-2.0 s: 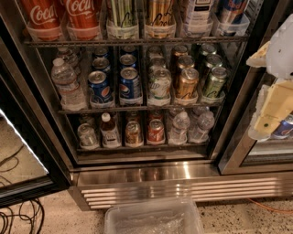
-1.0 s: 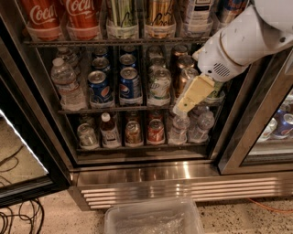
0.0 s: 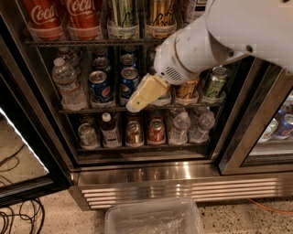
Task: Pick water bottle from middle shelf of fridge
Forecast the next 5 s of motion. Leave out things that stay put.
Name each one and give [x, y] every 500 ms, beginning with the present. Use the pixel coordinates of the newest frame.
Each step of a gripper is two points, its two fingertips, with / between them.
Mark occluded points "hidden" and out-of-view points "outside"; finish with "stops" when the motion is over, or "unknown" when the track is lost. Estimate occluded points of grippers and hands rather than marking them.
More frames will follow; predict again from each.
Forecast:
robot gripper with yellow fingers: [131, 109]/[157, 51] [97, 106]/[126, 49] [84, 106]/[115, 49] [61, 118]/[94, 55] [33, 133]/[77, 65] [22, 149]/[77, 79] [30, 153]/[87, 85] [32, 154]/[91, 89] [44, 151]/[102, 92] [47, 143]/[105, 90] [34, 132]/[90, 83]

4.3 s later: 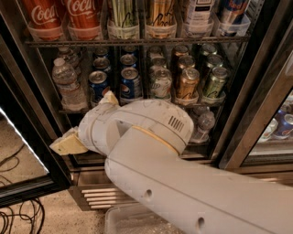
robot gripper with yellow fingers: [51, 147]/[110, 92] [38, 136]/[95, 85] [25, 124]/[80, 78] [24, 124]/[77, 78] [23, 123]/[76, 78] [8, 137]/[65, 90] [2, 144]/[51, 100] [0, 146]/[40, 105] [0, 144]/[38, 106] [0, 147]/[41, 110] [0, 151]/[45, 115]

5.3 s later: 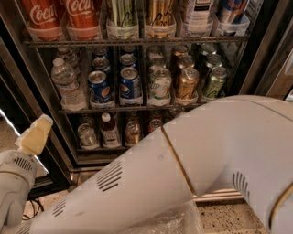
robot gripper with yellow fingers: [0, 153]/[47, 117] [2, 155]/[54, 116] [7, 153]/[54, 116] [8, 151]/[51, 118] [0, 160]/[43, 127] [0, 162]/[36, 129] [0, 162]/[32, 130] [0, 162]/[33, 132] [0, 160]/[33, 129] [0, 151]/[42, 117] [0, 146]/[49, 111]

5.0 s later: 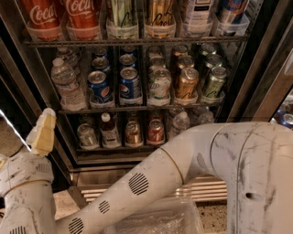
robot gripper with yellow fingers: [0, 146]/[49, 111] [0, 144]/[55, 108] [0, 142]/[61, 106] [6, 138]/[68, 105] [11, 135]/[75, 104] [26, 124]/[80, 100] [43, 109]/[72, 97] [48, 104]/[77, 93] [47, 100]/[81, 90] [47, 96]/[84, 87] [48, 93]/[85, 84]

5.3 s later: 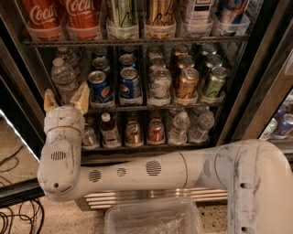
clear water bottle: [69, 85] [69, 85] [69, 85] [69, 84] [68, 84] [68, 84] [67, 85] [65, 86] [65, 86] [62, 88] [60, 89]
robot gripper with yellow fingers: [49, 90]/[85, 83] [49, 88]/[85, 81] [50, 86]/[86, 79] [51, 85]/[85, 78] [53, 85]/[83, 80] [54, 86]/[81, 81] [54, 87]/[80, 81] [52, 89]/[79, 82] [52, 89]/[78, 82] [50, 92]/[75, 83] [48, 92]/[73, 82]

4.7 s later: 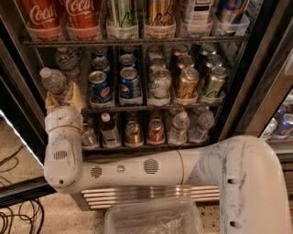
clear water bottle: [61, 89] [60, 89] [60, 89] [58, 85] [54, 73] [36, 69] [23, 85] [21, 108] [23, 118] [36, 126] [62, 136]
clear water bottle: [72, 70] [72, 70] [72, 70] [72, 70] [73, 71] [71, 77] [67, 84] stops
robot gripper with yellow fingers: [49, 93]/[74, 83] [48, 92]/[73, 82] [48, 93]/[73, 82] [46, 89]/[71, 78] [41, 77]/[67, 65] [21, 75]/[49, 59] [7, 93]/[39, 75] [2, 118]/[36, 98] [5, 129]/[38, 106] [16, 136]/[53, 113] [42, 146]/[81, 122]

